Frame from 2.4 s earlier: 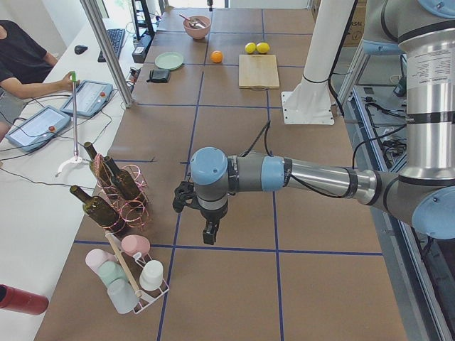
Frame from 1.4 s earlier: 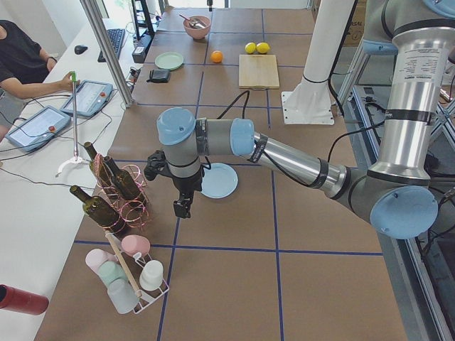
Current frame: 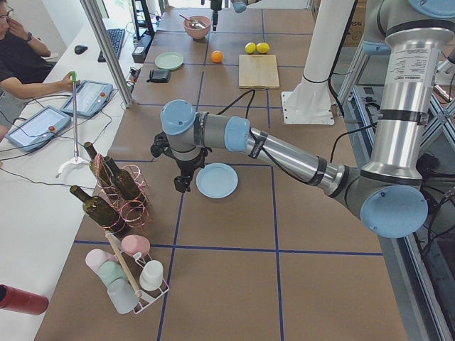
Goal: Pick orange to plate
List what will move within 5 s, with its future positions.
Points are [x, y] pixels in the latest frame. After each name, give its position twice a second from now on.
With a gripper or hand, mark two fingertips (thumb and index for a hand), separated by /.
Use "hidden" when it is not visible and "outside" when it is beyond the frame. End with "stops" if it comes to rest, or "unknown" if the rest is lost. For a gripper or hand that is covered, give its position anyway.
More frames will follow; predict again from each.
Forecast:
light blue plate: [217, 180] [217, 180] [217, 180] [217, 180] [217, 180] [217, 180] [220, 173] [224, 148] [224, 124] [225, 99] [225, 100]
robot's left gripper: [188, 189]/[201, 168] [193, 186]/[202, 166] [199, 199]/[204, 180] [206, 209]/[211, 191] [212, 208]/[217, 192] [215, 206]/[219, 195] [219, 194]/[220, 192] [215, 143]/[215, 143] [225, 112]/[225, 112] [226, 112]/[226, 111] [226, 111]/[226, 104]

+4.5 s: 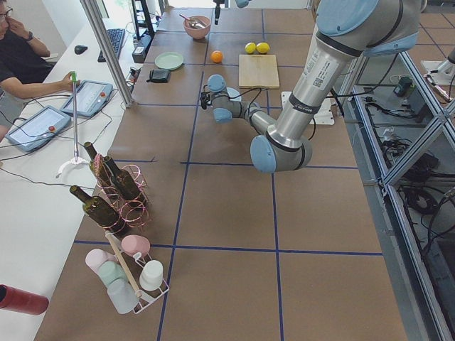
hand in image (person's left, with wristwatch) on the left: [8, 23]/[6, 17] [8, 23]/[6, 17] [8, 23]/[6, 17] [8, 23]/[6, 17] [8, 23]/[6, 17] [8, 23]/[6, 17] [8, 23]/[6, 17] [9, 23]/[7, 18] [19, 29]/[18, 24] [28, 36]/[30, 30] [37, 41]/[40, 35]
robot's left gripper: [226, 112]/[226, 111] [226, 110]/[226, 104] [226, 107]/[226, 91] [226, 105]/[226, 88] [226, 105]/[226, 88] [226, 106]/[225, 88] [226, 106]/[225, 89] [226, 106]/[225, 89] [226, 106]/[225, 89] stops
robot's right gripper: [216, 24]/[216, 21] [216, 25]/[216, 21] [216, 31]/[216, 27] [215, 47]/[216, 42] [214, 56]/[215, 50] [214, 59]/[215, 52] [214, 57]/[215, 50] [215, 58]/[216, 50] stops

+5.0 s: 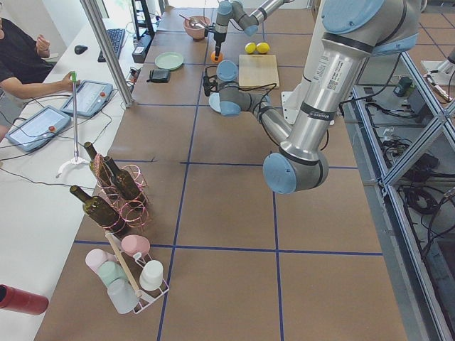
orange: [217, 57] hidden hidden hidden hidden hidden hidden hidden [223, 99] stops
hand in image (person's left, with wristwatch) on the left: [38, 41]/[41, 36] [27, 36]/[28, 30] [16, 31]/[16, 25] [5, 26]/[4, 19] outside outside outside outside outside outside outside
robot's left gripper: [227, 103]/[225, 85] [230, 98]/[229, 79] [224, 104]/[224, 83] [222, 114]/[222, 93] [220, 115]/[220, 93] [220, 115]/[220, 94] [219, 116]/[219, 95] [211, 127]/[211, 106] [201, 143]/[204, 123] [180, 171]/[191, 153] [182, 194]/[193, 174]
robot's right gripper: [216, 60]/[216, 54] [214, 58]/[215, 53] [217, 75]/[220, 70] [220, 89]/[224, 84] [221, 98]/[225, 92] [221, 101]/[225, 94] [222, 94]/[226, 87] [222, 66]/[225, 60] [217, 42]/[218, 36] [214, 23]/[212, 15] [213, 10]/[211, 4]

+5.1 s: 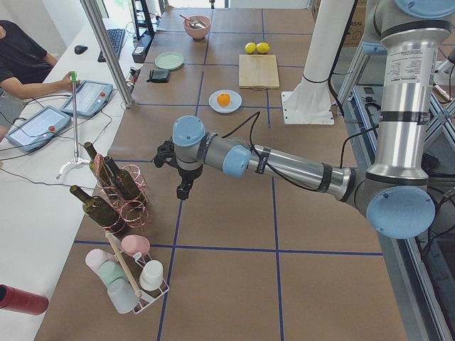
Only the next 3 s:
robot's left gripper: [186, 197]/[196, 176] [198, 208]/[207, 186] [201, 210]/[210, 188] [200, 207]/[210, 186] [199, 208]/[209, 186] [205, 216]/[213, 193] [206, 228]/[212, 203]

